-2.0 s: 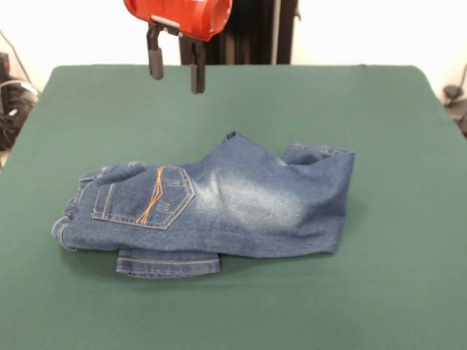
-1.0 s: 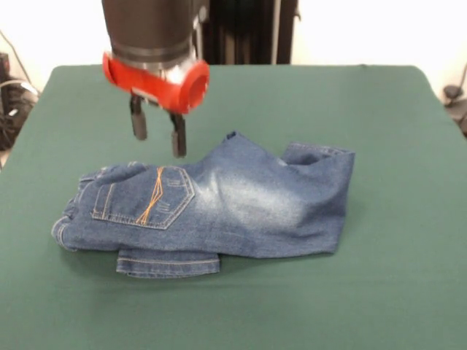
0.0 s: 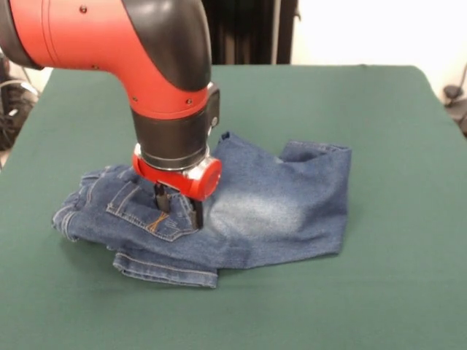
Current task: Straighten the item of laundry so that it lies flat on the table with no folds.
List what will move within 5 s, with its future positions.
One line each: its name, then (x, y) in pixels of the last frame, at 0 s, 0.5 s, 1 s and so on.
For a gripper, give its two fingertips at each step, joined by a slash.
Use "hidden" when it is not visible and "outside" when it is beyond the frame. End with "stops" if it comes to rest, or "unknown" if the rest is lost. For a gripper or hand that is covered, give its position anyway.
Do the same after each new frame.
gripper: (193, 224)/(169, 213) (190, 217)/(165, 206) (176, 210)/(150, 198) (177, 225)/(152, 212) (181, 240)/(156, 228) (179, 199)/(153, 186) (160, 172)/(133, 159) (169, 218)/(143, 205) (180, 229)/(156, 216) (180, 229)/(156, 217) (166, 229)/(165, 229)

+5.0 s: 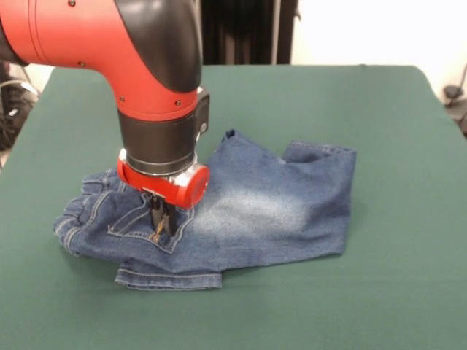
blue denim jeans: (215, 211) (215, 211) (201, 206) (154, 201) (130, 199) (126, 202) (124, 206) stops
gripper: (165, 229)/(165, 229) (164, 229)/(164, 229) (133, 210)/(133, 210) (44, 188)/(44, 188) (7, 181)/(7, 181) (15, 189)/outside (31, 191)/(7, 174) (105, 191)/(78, 176) (123, 174)/(96, 159) (129, 147)/(104, 132) (153, 141)/(130, 127)

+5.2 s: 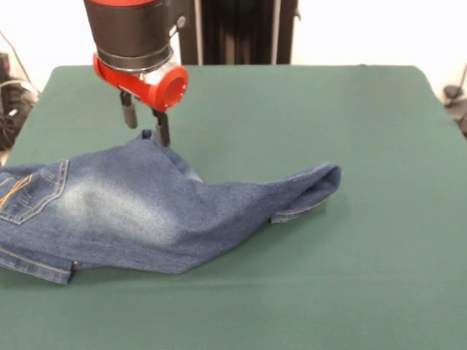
blue denim jeans: (123, 209) (123, 209) (123, 209) (122, 210) (120, 212) (115, 218) (114, 223) (114, 226) (114, 226) (116, 222) (121, 216)
gripper: (160, 141)/(137, 127) (185, 150)/(164, 137) (199, 160)/(178, 147) (195, 175)/(174, 162) (171, 155)/(149, 140) (146, 157)/(124, 141) (110, 193)/(90, 177) (93, 202)/(93, 202) (97, 199)/(97, 199) (135, 156)/(135, 156) (152, 138)/(152, 138)

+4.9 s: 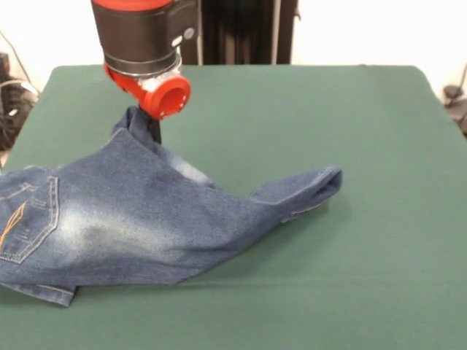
blue denim jeans: (120, 217) (134, 210) (169, 190) (207, 159) (242, 126) (265, 105) (270, 98) (256, 137) (255, 157) (252, 158) (248, 159)
gripper: (151, 139)/(151, 139) (161, 135)/(161, 135) (200, 100)/(200, 100) (230, 60)/(230, 60) (266, 10)/(266, 10) outside outside (254, 26)/(254, 26) (234, 71)/(216, 54) (218, 85)/(201, 68) (135, 131)/(119, 114)

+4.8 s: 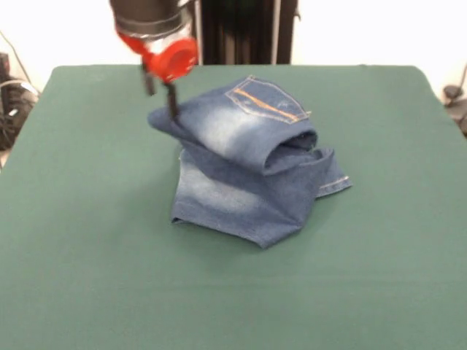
blue denim jeans: (248, 159) (249, 159) (249, 159) (249, 159) (249, 159) (249, 159) (254, 156) stops
gripper: (170, 110)/(154, 93) (86, 167)/(69, 151) (98, 186)/(81, 171) (161, 167)/(145, 151) (173, 195)/(156, 180) (162, 256)/(146, 242) (215, 230)/(199, 215) (230, 211)/(214, 196) (219, 211)/(219, 211) (216, 213)/(216, 213) (196, 218)/(196, 218)

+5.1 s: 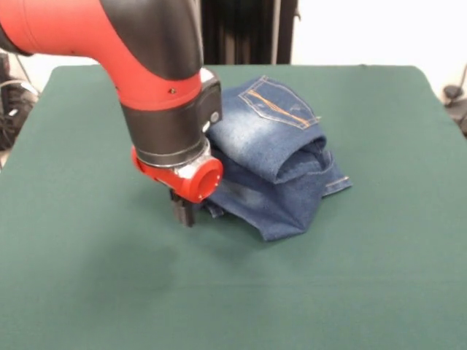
gripper: (186, 221)/(186, 221) (167, 219)/(167, 219) (190, 199)/(169, 184) (196, 199)/(176, 182) (203, 202)/(185, 185) (221, 190)/(203, 174) (221, 210)/(202, 194) (195, 280)/(179, 270) (172, 271)/(172, 271) (178, 267)/(156, 252) (192, 241)/(170, 225)

